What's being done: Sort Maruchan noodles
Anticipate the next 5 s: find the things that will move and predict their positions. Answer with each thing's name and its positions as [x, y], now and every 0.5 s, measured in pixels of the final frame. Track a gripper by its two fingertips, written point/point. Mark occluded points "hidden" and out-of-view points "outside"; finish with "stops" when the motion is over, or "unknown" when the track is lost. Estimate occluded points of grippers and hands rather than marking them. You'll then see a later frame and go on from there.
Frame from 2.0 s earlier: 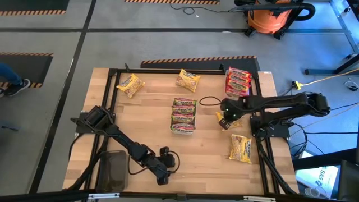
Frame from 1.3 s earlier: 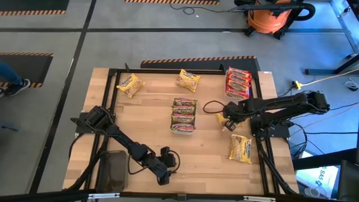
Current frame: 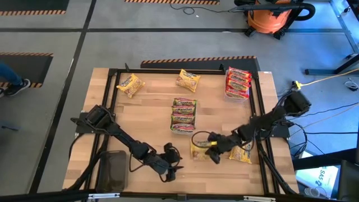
yellow noodle packet: [202, 150] [202, 151] [201, 153] [199, 156] [199, 154] [199, 155] [200, 157] [199, 159] [195, 161] [190, 157] [185, 153]
robot's left gripper: [182, 160]/[183, 167] [191, 158]/[192, 165] [190, 155]/[192, 162] [184, 151]/[186, 158] [185, 158]/[186, 165] [185, 159]/[186, 166] [187, 158]/[188, 165] [189, 154]/[190, 162] [182, 162]/[182, 169] [168, 162]/[168, 170] [170, 150]/[170, 157]
robot's right gripper: [205, 153]/[205, 153] [208, 139]/[208, 138] [209, 143]/[209, 143] [210, 151]/[210, 151] [205, 145]/[208, 140] [201, 153]/[204, 146] [196, 157]/[199, 151] [195, 160]/[196, 155] [193, 162]/[193, 160] [189, 156]/[189, 152] [186, 155]/[186, 151]

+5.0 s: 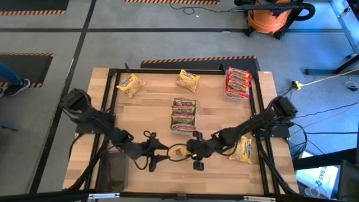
yellow noodle packet: [185, 153] [181, 154] [180, 155] [180, 156] [176, 152] [179, 147] [181, 148] stops
robot's left gripper: [170, 150]/[170, 157] [178, 150]/[178, 160] [179, 153]/[179, 160] [176, 157]/[176, 161] [171, 151]/[172, 156] [176, 147]/[176, 151] [176, 147]/[176, 154] [170, 141]/[171, 151] [176, 143]/[176, 153] [180, 144]/[179, 154] [179, 145]/[179, 155]
robot's right gripper: [186, 155]/[186, 151] [181, 158]/[181, 154] [180, 158]/[180, 154] [192, 160]/[192, 151] [191, 159]/[191, 150] [180, 156]/[181, 143] [179, 151]/[179, 147] [181, 152]/[181, 148] [180, 154]/[181, 150] stops

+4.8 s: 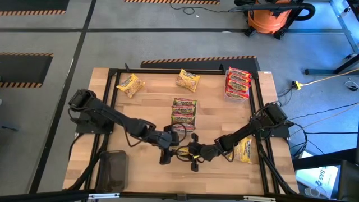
yellow noodle packet: [181, 150] [181, 150] [171, 153] [141, 151] [122, 153] [115, 153] [120, 149] [123, 145] [123, 144] stops
dark translucent plastic container: [113, 171] [113, 171] [113, 171] [113, 171] [113, 171] [114, 169] [119, 162] [121, 158] stops
robot's left gripper: [179, 145]/[179, 154] [179, 147]/[178, 155] [173, 150]/[172, 154] [141, 148]/[141, 153] [111, 152]/[112, 157] [114, 154]/[115, 158] [123, 148]/[123, 153] [124, 142]/[125, 149] [122, 140]/[123, 148] [122, 135]/[125, 142] [123, 133]/[126, 139]
robot's right gripper: [179, 155]/[179, 151] [179, 155]/[179, 151] [180, 161]/[179, 152] [181, 165]/[180, 155] [180, 160]/[179, 150] stops

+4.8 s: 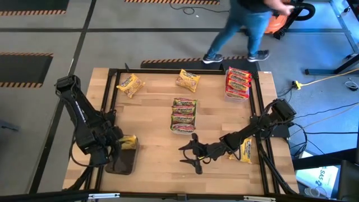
yellow noodle packet: [241, 149] [241, 149] [241, 149] [241, 149] [229, 156] [215, 161] [206, 165] [201, 170] [198, 172] [196, 171] [190, 167]
robot's left gripper: [122, 134]/[125, 141] [129, 132]/[132, 139] [145, 145]/[147, 153] [157, 152]/[157, 160] [162, 159]/[163, 166] [164, 159]/[165, 167] [175, 163]/[175, 171] [184, 170]/[184, 177] [184, 169]/[183, 176] [185, 163]/[186, 171] [184, 164]/[184, 172]
robot's right gripper: [179, 160]/[179, 151] [181, 159]/[180, 149] [209, 155]/[210, 147] [236, 151]/[242, 145] [227, 158]/[232, 151] [208, 169]/[210, 160] [209, 176]/[210, 167] [212, 166]/[215, 159] [193, 167]/[194, 158] [210, 185]/[209, 176] [198, 166]/[200, 158]

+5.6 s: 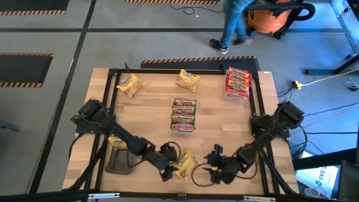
yellow noodle packet: [185, 166] [185, 166] [186, 166] [187, 166] [187, 167] [186, 174] [186, 176] [178, 170] [154, 161] [126, 153] [124, 149]
robot's left gripper: [178, 163]/[179, 170] [177, 155]/[181, 163] [179, 161]/[183, 168] [184, 164]/[187, 170] [189, 167]/[192, 171] [188, 171]/[189, 175] [187, 174]/[186, 179] [180, 171]/[179, 176] [158, 164]/[156, 170] [123, 151]/[123, 157] [119, 145]/[118, 151]
robot's right gripper: [202, 167]/[203, 158] [195, 174]/[196, 164] [194, 171]/[195, 162] [194, 171]/[195, 162] [193, 170]/[195, 161] [193, 179]/[193, 169] [199, 185]/[199, 174] [202, 186]/[203, 176] [197, 179]/[198, 169] [191, 174]/[192, 164] [188, 176]/[189, 166]

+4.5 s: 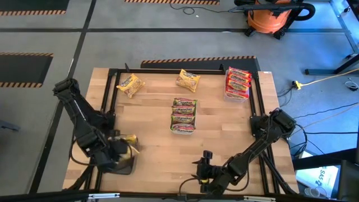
yellow noodle packet: [131, 85] [131, 85] [131, 85] [131, 85] [131, 85] [131, 85] [131, 85] [131, 85] [131, 87] [138, 97] [142, 110]
robot's left gripper: [123, 151]/[123, 157] [119, 145]/[118, 151] [125, 145]/[125, 151] [128, 142]/[127, 151] [128, 140]/[128, 148] [134, 135]/[137, 143] [133, 95]/[139, 101] [128, 82]/[134, 85] [127, 86]/[133, 90] [137, 98]/[142, 103] [144, 102]/[148, 108]

